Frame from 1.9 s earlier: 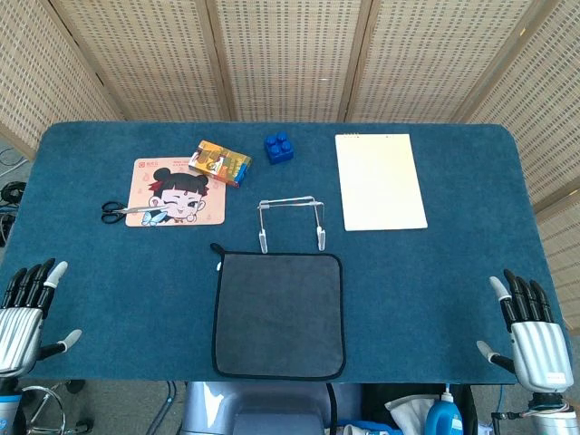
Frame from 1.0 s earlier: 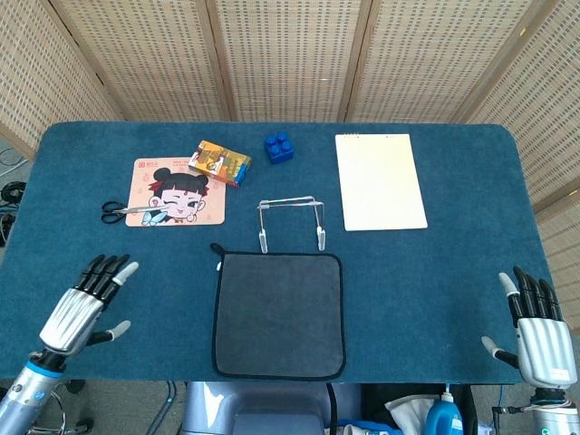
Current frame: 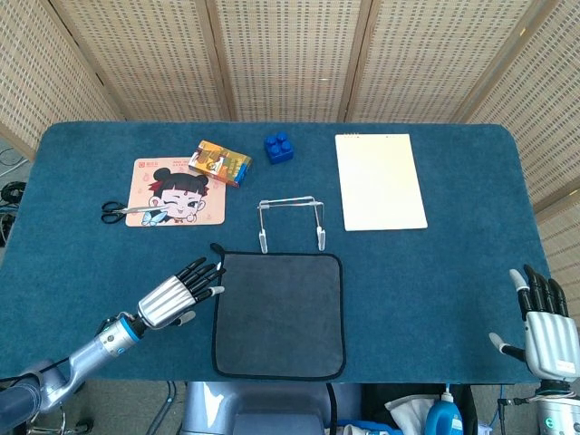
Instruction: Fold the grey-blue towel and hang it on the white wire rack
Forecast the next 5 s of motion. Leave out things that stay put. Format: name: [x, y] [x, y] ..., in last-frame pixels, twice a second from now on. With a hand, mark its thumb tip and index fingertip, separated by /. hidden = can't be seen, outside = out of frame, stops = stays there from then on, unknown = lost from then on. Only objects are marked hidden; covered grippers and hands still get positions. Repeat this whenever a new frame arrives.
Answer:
grey-blue towel: [279, 315] [279, 315] [279, 315] [279, 315] [281, 315] [281, 315] [269, 312] [237, 307] [197, 302] [196, 301] [210, 300]
left robot hand: [194, 314]/[223, 289] [206, 314]/[233, 292] [212, 315]/[240, 295] [217, 315]/[245, 297] [221, 315]/[244, 301] [223, 313]/[237, 305] [206, 306]/[217, 300] [174, 297]/[184, 291] [130, 296]/[140, 289] [150, 291]/[159, 285] [213, 297]/[222, 290]

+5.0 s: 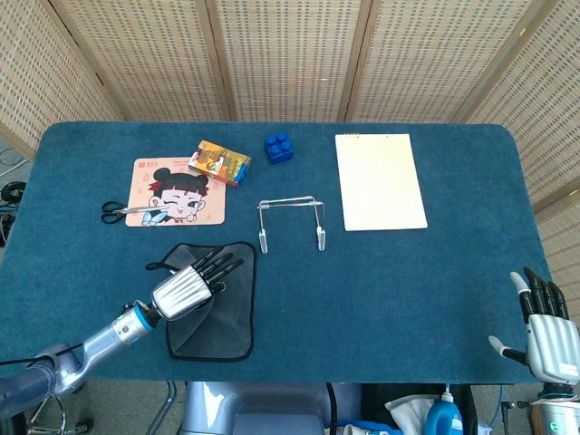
left robot hand: [213, 297]/[222, 290] [234, 301]/[243, 295] [244, 303]/[253, 297] [244, 300]/[268, 282] [219, 300]/[256, 272] [190, 303]/[228, 271] [200, 312]/[239, 283] [226, 332]/[267, 304] [231, 327]/[269, 296] [199, 295]/[230, 256] [181, 281]/[209, 239]

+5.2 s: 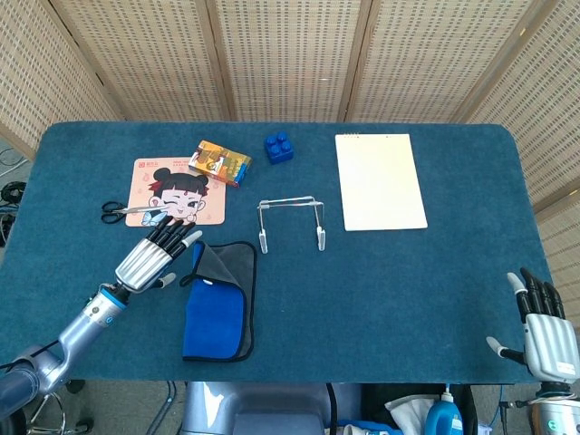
left robot hand: [174, 275]/[201, 233] [190, 270]/[217, 227] [204, 271]/[234, 231] [218, 264]/[250, 224] [219, 250]/[248, 208] [206, 245]/[224, 203] [193, 256]/[196, 240] [206, 250]/[208, 235] [209, 254]/[212, 232] [211, 256]/[214, 239] [211, 256]/[214, 241]

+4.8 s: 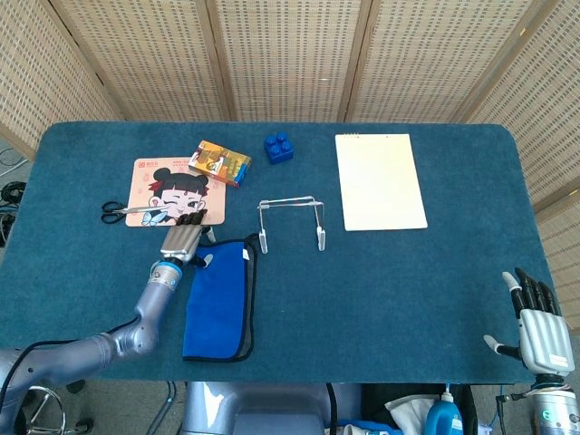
grey-blue towel: [220, 301] [220, 301] [220, 301] [220, 301] [220, 301] [220, 301] [221, 302] [225, 302] [246, 285] [284, 258] [301, 244]
left robot hand: [211, 256]/[214, 241] [211, 256]/[214, 242] [210, 254]/[212, 241] [210, 254]/[211, 243] [210, 253]/[210, 243] [209, 252]/[209, 242] [215, 255]/[217, 245] [225, 256]/[227, 247] [243, 250]/[246, 239] [268, 240]/[271, 229] [290, 225]/[293, 213]
right robot hand: [485, 336]/[504, 273] [485, 336]/[504, 273] [484, 336]/[503, 273] [484, 336]/[503, 273] [485, 336]/[504, 273] [483, 337]/[502, 274] [483, 337]/[503, 274] [487, 336]/[507, 273] [488, 336]/[511, 272] [491, 334]/[516, 271] [493, 334]/[519, 270]

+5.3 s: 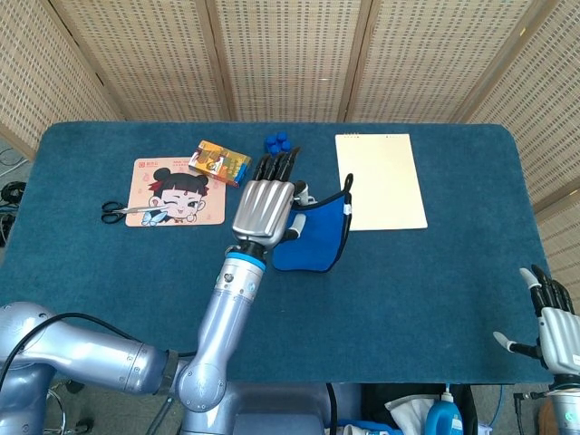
grey-blue towel: [311, 235] [305, 223] [298, 209] [290, 202] [290, 202] [291, 193] [290, 207] [292, 223] stops
left robot hand: [303, 216]/[305, 204] [300, 199]/[301, 187] [289, 182]/[289, 169] [279, 168]/[278, 157] [279, 160]/[277, 148] [281, 147]/[278, 136] [277, 163]/[271, 140] [280, 168]/[267, 110] [250, 174]/[239, 109] [171, 206]/[157, 134] [113, 275]/[94, 206]

